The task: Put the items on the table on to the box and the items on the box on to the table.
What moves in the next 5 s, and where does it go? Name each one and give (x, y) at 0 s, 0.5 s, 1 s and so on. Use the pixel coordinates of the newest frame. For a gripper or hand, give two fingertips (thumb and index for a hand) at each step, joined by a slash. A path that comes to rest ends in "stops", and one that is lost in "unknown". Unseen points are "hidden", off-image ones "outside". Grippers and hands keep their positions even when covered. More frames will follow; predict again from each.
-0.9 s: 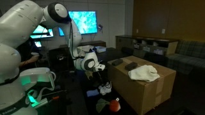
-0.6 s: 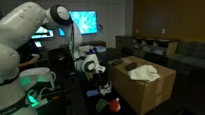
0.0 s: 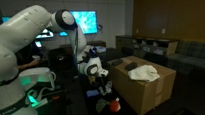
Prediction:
crumpled white plastic bag: (105, 88) (106, 88) (106, 88) (106, 88) (105, 85) (101, 79) (96, 70) (96, 60) (103, 53) (113, 51) (123, 52)
operator's hand: (37, 58)/(40, 61) (37, 59)/(40, 61) (36, 58)/(39, 60) (35, 55)/(38, 57) (32, 49)/(35, 51) (28, 42)/(31, 44) (26, 37)/(28, 39) (28, 32)/(31, 34) (39, 32)/(42, 35) (48, 35)/(51, 37) (53, 38)/(55, 40)
gripper: (105, 91)/(101, 86) (106, 93)/(103, 88) (106, 94)/(104, 90) (106, 92)/(105, 91) (104, 89)/(104, 89) (100, 82)/(99, 82) (94, 74)/(94, 74) (94, 63)/(94, 63) (101, 56)/(101, 56) (113, 53)/(113, 53) (122, 55)/(122, 55)

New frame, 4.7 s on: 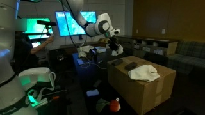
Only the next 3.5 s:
crumpled white plastic bag: (118, 50) (126, 53) (133, 56) (136, 58) (138, 59) stops
operator's hand: (52, 36)/(54, 38) (53, 38)/(56, 40) (54, 41)/(57, 43) (53, 39)/(55, 42) outside outside outside (4, 18)/(7, 20)
gripper: (117, 53)/(116, 53) (125, 56)/(125, 56) (132, 59)/(132, 59) (136, 61)/(134, 61) (140, 57)/(134, 56) (132, 48)/(125, 48) (121, 45)/(115, 44) (107, 45)/(103, 44)

